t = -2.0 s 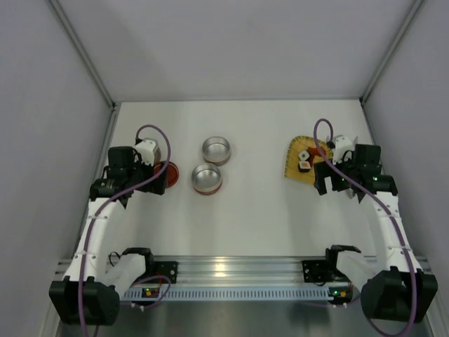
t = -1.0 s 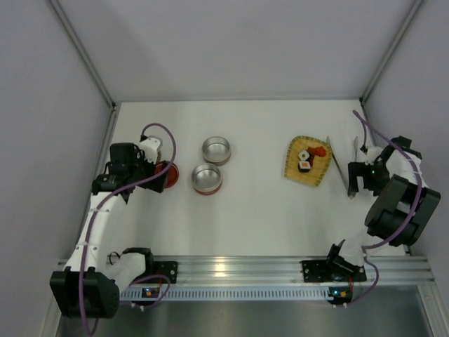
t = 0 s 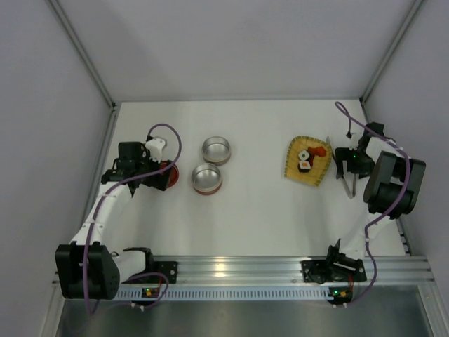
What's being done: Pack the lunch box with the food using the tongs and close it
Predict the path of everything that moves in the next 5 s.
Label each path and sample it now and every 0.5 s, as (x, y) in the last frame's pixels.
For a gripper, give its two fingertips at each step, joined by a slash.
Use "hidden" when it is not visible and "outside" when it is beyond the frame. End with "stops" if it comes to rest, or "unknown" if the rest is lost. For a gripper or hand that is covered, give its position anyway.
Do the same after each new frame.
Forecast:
metal tongs: (346, 167) (350, 165) (362, 160) (363, 148) (357, 148) (335, 163) (332, 173) (330, 173) (327, 174) stops
robot's right gripper: (337, 178)/(358, 178) (342, 173)/(353, 173) (353, 170)/(362, 171) (359, 156)/(366, 156) (356, 154)/(363, 152) (334, 169)/(340, 165) (331, 180)/(338, 178) (328, 179)/(338, 178) (323, 178)/(334, 177) (320, 182)/(330, 180) (320, 180)/(329, 180)

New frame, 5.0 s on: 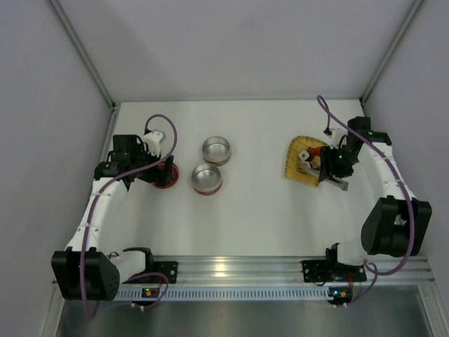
metal tongs: (323, 175) (325, 167) (299, 155) (250, 146) (232, 166) (232, 167) (234, 171) (235, 172) (236, 171) (239, 166) (264, 147)
sushi roll with orange centre: (304, 166) (303, 157) (274, 147) (225, 145) (203, 169) (204, 171) (207, 177) (210, 180) (212, 182) stops
robot's right gripper: (320, 180)/(329, 179) (324, 175)/(330, 174) (297, 154)/(302, 151) (254, 150)/(257, 146) (234, 171)/(237, 166) (235, 173)/(237, 168) (238, 178)/(240, 173) (239, 178)/(241, 173) (239, 178)/(243, 171) (239, 175)/(242, 167) (268, 150)/(272, 144)

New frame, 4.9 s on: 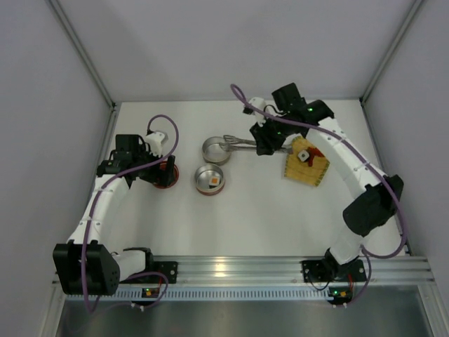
metal tongs: (257, 146) (314, 153) (324, 158) (326, 162) (325, 164) (320, 164) (317, 164) (316, 164) (315, 164) (315, 164) (299, 159)
sushi roll with green centre: (304, 156) (304, 156) (304, 156) (304, 156) (304, 156) (304, 156) (304, 156) (304, 156) (304, 155) (303, 155) (279, 148)
robot's right gripper: (258, 153)/(263, 147) (320, 158)/(327, 153) (328, 171)/(335, 165) (328, 168)/(337, 161) (325, 174)/(333, 166) (323, 173)/(332, 165) (324, 177)/(332, 169) (324, 175)/(331, 167) (323, 175)/(330, 167) (324, 173)/(330, 167) (319, 167)/(325, 161)

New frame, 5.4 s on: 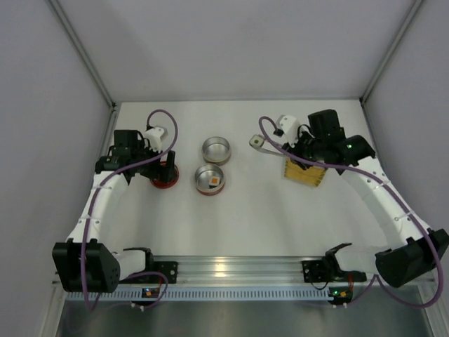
metal tongs: (283, 154) (257, 167) (241, 175) (238, 174) (236, 174) (234, 173) (233, 173) (235, 169) (238, 162) (250, 158) (247, 167)
sushi roll with green centre: (257, 142) (227, 164) (210, 176) (207, 177) (206, 177) (204, 177) (202, 177) (204, 172) (206, 165) (215, 159) (213, 170)
robot's right gripper: (292, 160)/(297, 153) (260, 176)/(263, 169) (247, 180)/(249, 174) (242, 179)/(244, 173) (241, 181)/(243, 174) (239, 177)/(240, 171) (237, 178)/(238, 172) (236, 180)/(238, 170) (240, 170)/(242, 164) (265, 156)/(268, 150) (248, 174)/(250, 168)

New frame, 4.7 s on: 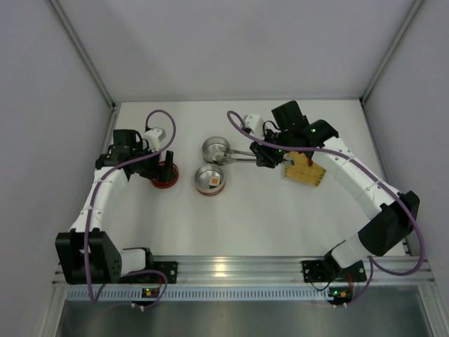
metal tongs: (254, 157) (243, 173) (237, 173) (233, 173) (232, 175) (232, 174) (240, 165) (304, 152) (321, 163) (326, 170) (323, 170)
sushi roll with green centre: (219, 157) (211, 176) (206, 178) (202, 177) (200, 178) stops
robot's right gripper: (258, 163)/(260, 157) (246, 178)/(248, 172) (241, 179)/(242, 173) (236, 176)/(238, 170) (236, 181)/(238, 174) (236, 181)/(239, 172) (238, 171)/(241, 163) (307, 158)/(312, 155) (326, 171)/(331, 169) (324, 174)/(331, 173) (322, 176)/(329, 174)

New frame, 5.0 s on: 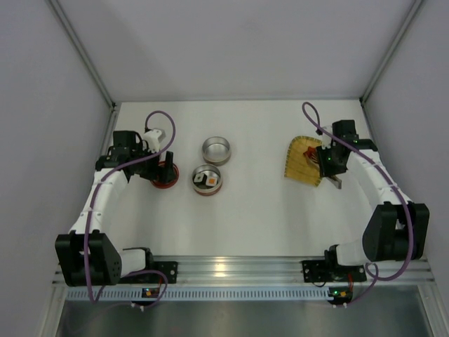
metal tongs: (323, 171) (322, 169) (313, 155) (264, 148) (250, 149) (237, 150) (237, 150) (258, 142) (322, 149) (340, 153) (341, 153)
dark red sausage piece: (309, 157) (306, 156) (291, 138) (235, 139) (222, 142) (210, 146) (209, 153) stops
robot's right gripper: (322, 176)/(329, 174) (321, 173)/(326, 172) (312, 160)/(316, 158) (264, 154)/(267, 151) (243, 156)/(246, 153) (238, 155)/(241, 152) (237, 157)/(243, 151) (261, 147)/(266, 142) (327, 157)/(333, 152) (342, 160)/(349, 153) (343, 160)/(351, 154)

